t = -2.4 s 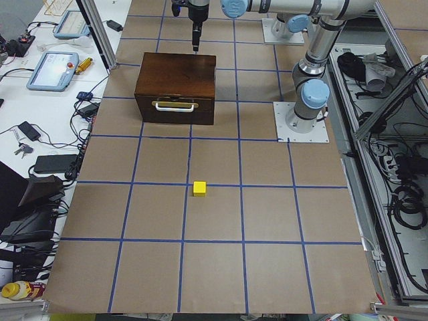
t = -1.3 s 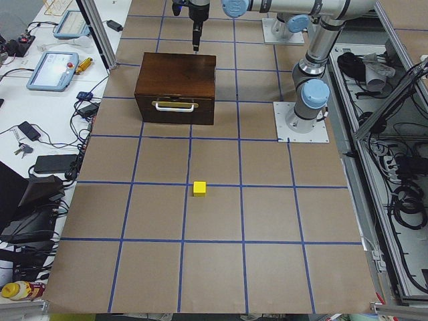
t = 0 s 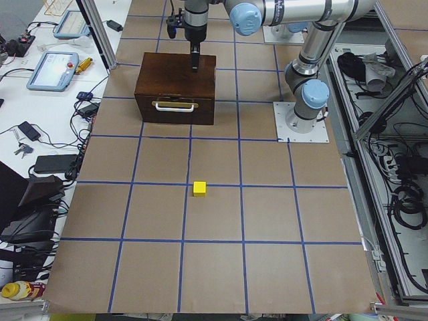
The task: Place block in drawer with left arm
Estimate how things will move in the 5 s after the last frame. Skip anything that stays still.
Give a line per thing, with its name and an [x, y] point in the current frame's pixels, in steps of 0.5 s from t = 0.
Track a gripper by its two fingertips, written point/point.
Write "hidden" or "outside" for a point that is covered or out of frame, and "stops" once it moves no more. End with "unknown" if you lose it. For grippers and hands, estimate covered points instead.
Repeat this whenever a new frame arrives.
wooden drawer with white handle: [176, 95] [176, 95] [176, 95] [176, 95] [176, 95] [176, 95] [176, 95] [176, 95] [176, 96] [175, 102] [174, 107]
robot's left gripper: [195, 73]/[195, 58] [198, 101]/[198, 83] [191, 114]/[191, 95] [181, 123]/[183, 103] [177, 125]/[178, 106] [177, 126]/[177, 107] [176, 126]/[176, 107] [176, 128]/[176, 109] [175, 129]/[176, 111] [176, 136]/[176, 117] [179, 145]/[178, 126]

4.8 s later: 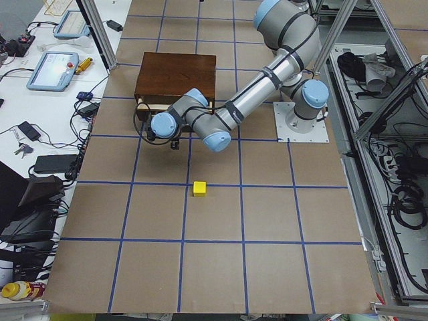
wooden drawer with white handle: [175, 106] [174, 110] [174, 115] [174, 118] stops
robot's left gripper: [178, 142]/[177, 123] [180, 151]/[179, 132] [180, 159]/[180, 139] [181, 160]/[180, 139] [185, 150]/[186, 129] [204, 126]/[204, 104] [209, 99]/[207, 80] [200, 69]/[199, 53] [196, 57]/[195, 44] stops

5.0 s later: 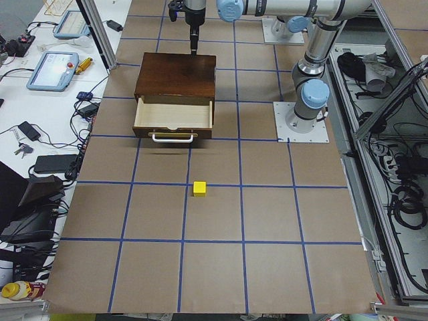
robot's left gripper: [194, 55]/[195, 42] [194, 59]/[195, 46] [195, 83]/[199, 68] [201, 118]/[211, 101] [201, 151]/[219, 139] [193, 173]/[214, 168] [189, 182]/[211, 182] [189, 184]/[209, 185] [190, 187]/[210, 187] [191, 188]/[210, 188] [194, 189]/[207, 189]

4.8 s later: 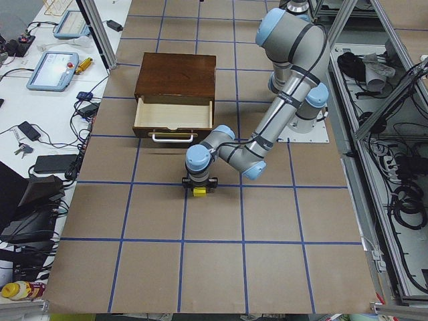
yellow block: [199, 189] [199, 187] [198, 179] [196, 158] [190, 140] [184, 122] [179, 105] [179, 111] [180, 117] stops
robot's left gripper: [192, 188]/[210, 188] [194, 189]/[206, 189] [192, 180]/[205, 180] [190, 157]/[203, 157] [183, 130]/[196, 131] [175, 105]/[187, 105] [174, 107]/[186, 107] [175, 115]/[187, 115] [174, 116]/[187, 116] [178, 102]/[198, 101] [194, 86]/[215, 79]

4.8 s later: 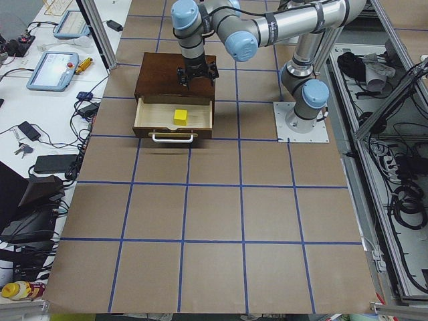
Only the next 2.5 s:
robot's left gripper: [191, 89]/[212, 85] [195, 81]/[212, 70] [190, 65]/[200, 53] [196, 55]/[199, 41] [200, 53]/[199, 40] [200, 53]/[199, 40]

